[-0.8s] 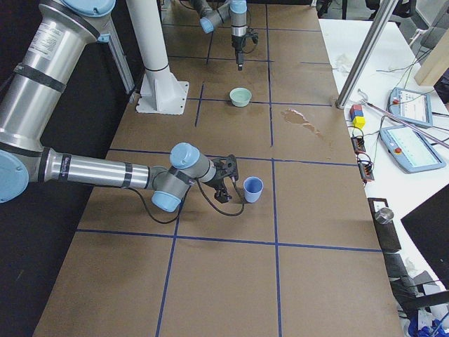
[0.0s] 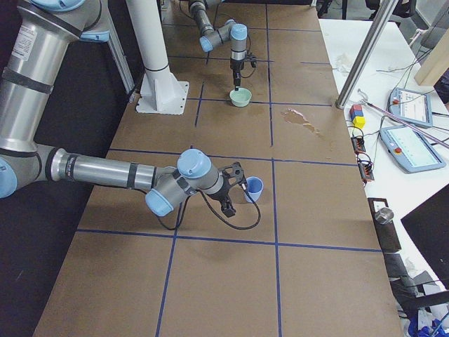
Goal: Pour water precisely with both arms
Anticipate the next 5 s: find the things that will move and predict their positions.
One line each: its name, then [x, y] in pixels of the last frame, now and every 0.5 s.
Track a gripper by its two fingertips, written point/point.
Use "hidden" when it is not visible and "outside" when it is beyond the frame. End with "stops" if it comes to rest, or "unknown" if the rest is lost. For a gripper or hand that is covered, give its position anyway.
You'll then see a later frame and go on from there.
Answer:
pale green bowl: [240, 97] [240, 97] [240, 97] [243, 92] [247, 82] [249, 71] [249, 59] [248, 50] [246, 42] stops
robot's left gripper: [237, 84]/[238, 90] [238, 89]/[239, 93] [239, 92]/[239, 93] [242, 90]/[242, 90] [248, 78]/[248, 78] [250, 66]/[250, 67] [250, 55]/[250, 55] [248, 42]/[248, 42] [248, 37]/[248, 37] stops

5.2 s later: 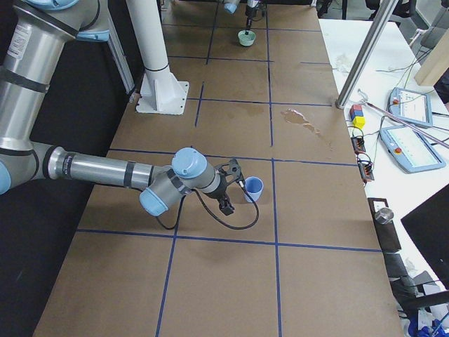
robot's left gripper: [248, 33]/[248, 33] [248, 33]/[248, 33] [249, 29]/[249, 32] [254, 14]/[254, 19] [255, 2]/[255, 6] outside outside outside stops
robot's right gripper: [225, 188]/[232, 209] [224, 187]/[232, 209] [225, 187]/[232, 209] [225, 188]/[232, 209] [221, 194]/[227, 216] [224, 198]/[230, 220] [225, 202]/[233, 226] [227, 209]/[235, 233] [228, 207]/[236, 230] stops

